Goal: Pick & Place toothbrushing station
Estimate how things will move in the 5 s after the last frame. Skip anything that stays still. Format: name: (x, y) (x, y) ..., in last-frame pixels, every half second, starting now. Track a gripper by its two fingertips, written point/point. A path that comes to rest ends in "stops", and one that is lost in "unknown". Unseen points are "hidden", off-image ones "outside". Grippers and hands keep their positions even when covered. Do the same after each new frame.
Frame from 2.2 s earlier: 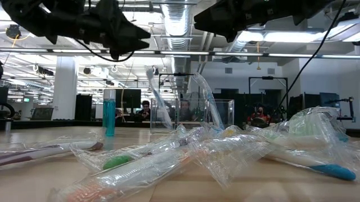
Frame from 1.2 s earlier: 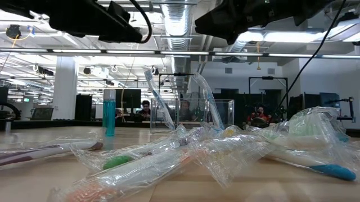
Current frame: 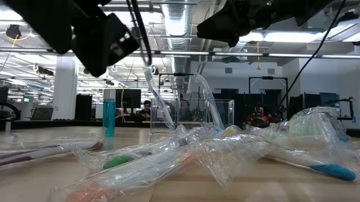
wrapped purple and white toothbrush: (48, 151) (48, 151) (47, 151) (47, 151) (49, 142) (61, 98) (74, 53) (100, 24) (146, 20) (157, 16) (161, 14)
robot's left gripper: (108, 76)/(82, 59) (95, 101)/(91, 84) (90, 123)/(91, 112) (86, 148)/(89, 140) (91, 150)/(93, 148) (113, 140)/(113, 139) (149, 50)/(149, 49) outside (179, 8)/(179, 8) (184, 0)/outside (192, 6)/(192, 5)
robot's right gripper: (198, 29)/(198, 35) (198, 28)/(198, 34) (198, 28)/(198, 34) (198, 28)/(198, 34) (198, 28)/(198, 34) (198, 28)/(198, 34) (198, 28)/(198, 34) (200, 7)/(198, 11) outside outside outside

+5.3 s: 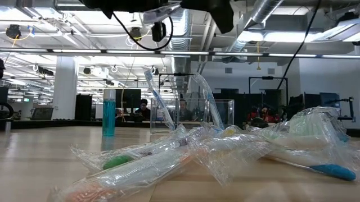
wrapped purple and white toothbrush: (163, 12) (157, 10) (152, 7) (165, 12) (191, 24) (202, 28) (211, 30) (218, 40) (224, 52) (224, 60) (217, 77)
robot's left gripper: (191, 2)/(191, 1) (191, 0)/outside (191, 1)/(191, 0) outside outside outside outside outside outside outside outside
robot's right gripper: (182, 5)/outside (168, 23)/(168, 11) (167, 16)/(167, 15) (168, 17)/(168, 17) (182, 10)/(182, 10) (200, 4)/(200, 4) (209, 18)/(209, 18) (216, 35)/(216, 35) (222, 47)/(222, 47) (222, 51)/(222, 51) (214, 69)/(214, 69)

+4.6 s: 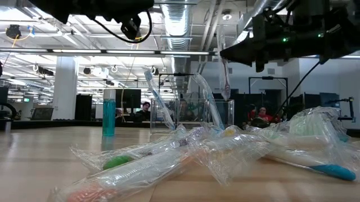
wrapped purple and white toothbrush: (223, 62) (217, 78) (218, 86) (218, 87) (217, 92) stops
robot's left gripper: (153, 2)/(152, 1) outside outside (148, 0)/outside (149, 0)/outside (149, 0)/outside outside outside outside stops
robot's right gripper: (220, 54)/(220, 54) (213, 71)/(213, 71) (213, 76)/(214, 78) (213, 78)/(215, 79) (216, 82)/(218, 84) (222, 72)/(226, 77) (249, 87)/(252, 93) (272, 90)/(274, 99) (260, 92)/(263, 101) (291, 107)/(297, 115) (298, 112)/(305, 117)

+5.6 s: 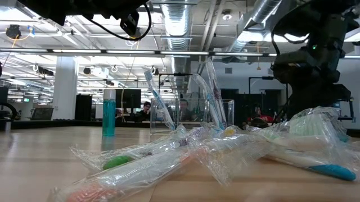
robot's right gripper: (298, 119)/(307, 124) (296, 141)/(306, 143) (298, 139)/(302, 140) (299, 136)/(300, 136) (315, 122)/(314, 124) (327, 124)/(316, 129) (328, 124)/(311, 127) (326, 124)/(311, 126) (326, 125)/(311, 126) (334, 153)/(318, 150) (328, 146)/(313, 144)

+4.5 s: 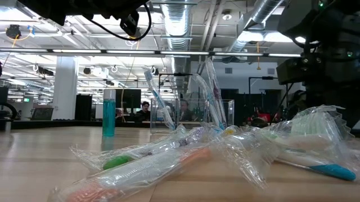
small blue mouthwash bottle: hidden hidden hidden hidden hidden (275, 89) (252, 71) (233, 69) (215, 70) (207, 72) (202, 74)
robot's right gripper: (334, 153)/(318, 150) (328, 146)/(313, 144) (336, 145)/(321, 144) (330, 141)/(319, 141) (328, 132)/(320, 132) (299, 89)/(294, 88) (271, 71)/(268, 71) (254, 74)/(251, 73) (229, 62)/(227, 61) (226, 73)/(223, 72) (217, 71)/(215, 69)

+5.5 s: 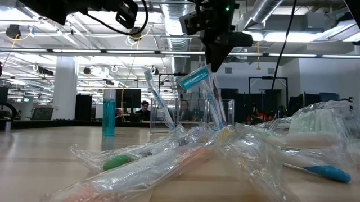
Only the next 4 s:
small blue mouthwash bottle: (196, 77) (198, 80) (198, 92) (200, 100) (200, 101) (199, 104) (197, 106) (195, 108) (193, 109)
robot's right gripper: (214, 71)/(211, 68) (215, 74)/(211, 72) (214, 85)/(209, 83) (211, 87)/(207, 85) (212, 89)/(206, 85) (211, 89)/(205, 85) (208, 93)/(201, 88) (208, 95)/(199, 89) (201, 88)/(192, 81)

